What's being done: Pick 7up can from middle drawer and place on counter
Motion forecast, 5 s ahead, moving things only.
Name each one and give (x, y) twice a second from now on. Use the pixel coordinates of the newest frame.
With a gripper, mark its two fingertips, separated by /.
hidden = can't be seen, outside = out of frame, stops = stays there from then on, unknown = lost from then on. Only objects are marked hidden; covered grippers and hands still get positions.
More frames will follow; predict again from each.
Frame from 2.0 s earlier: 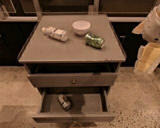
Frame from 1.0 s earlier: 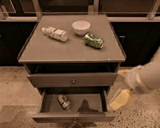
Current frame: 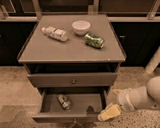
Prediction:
gripper with yellow padded fingers: (99, 119)/(113, 91) (99, 117)/(113, 90) (92, 118)/(106, 93) (82, 119)/(95, 96) (78, 118)/(92, 95) (75, 116)/(90, 95) (74, 112)/(91, 93) (73, 112)/(90, 93) (69, 111)/(85, 94) (67, 110)/(83, 94) (60, 108)/(78, 92)

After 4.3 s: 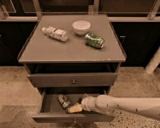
white and green 7up can: (64, 102) (64, 102) (64, 102) (64, 102) (64, 102) (64, 102) (64, 102) (63, 103) (60, 105) (62, 103) (63, 101)
gripper with yellow padded fingers: (69, 111)/(85, 94) (63, 109)/(80, 93) (57, 108)/(75, 93) (52, 109)/(70, 93) (49, 111)/(67, 95) (50, 111)/(67, 94) (50, 111)/(68, 94) (51, 110)/(66, 95) (54, 107)/(62, 99) (55, 105)/(63, 97) (56, 102)/(63, 94)

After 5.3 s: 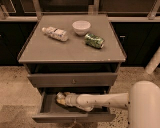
white and green 7up can: (63, 99) (74, 90) (77, 89) (77, 91) (80, 97) (79, 98) (78, 99) (79, 100) (79, 95) (79, 90) (80, 89)
gripper with yellow padded fingers: (57, 100)/(64, 93) (68, 90)/(74, 86) (71, 89)/(77, 85) (72, 91)/(78, 86) (74, 96)/(81, 92) (73, 97)/(80, 92) (72, 99)/(79, 93) (72, 100)/(79, 93) (72, 96)/(79, 87) (72, 91)/(79, 82) (72, 90)/(79, 81)

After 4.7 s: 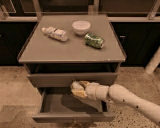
white and green 7up can: (79, 89) (80, 88) (82, 86) (85, 80) (86, 69) (86, 63) (87, 57) (83, 49) (74, 44) (73, 42) (72, 43)
gripper with yellow padded fingers: (72, 91)/(79, 81) (72, 90)/(79, 80) (74, 89)/(81, 77) (77, 84)/(83, 71) (78, 74)/(84, 60) (78, 69)/(83, 54) (79, 63)/(83, 48) (77, 54)/(79, 40) (68, 48)/(69, 36) (67, 47)/(67, 35) (66, 48)/(67, 35)

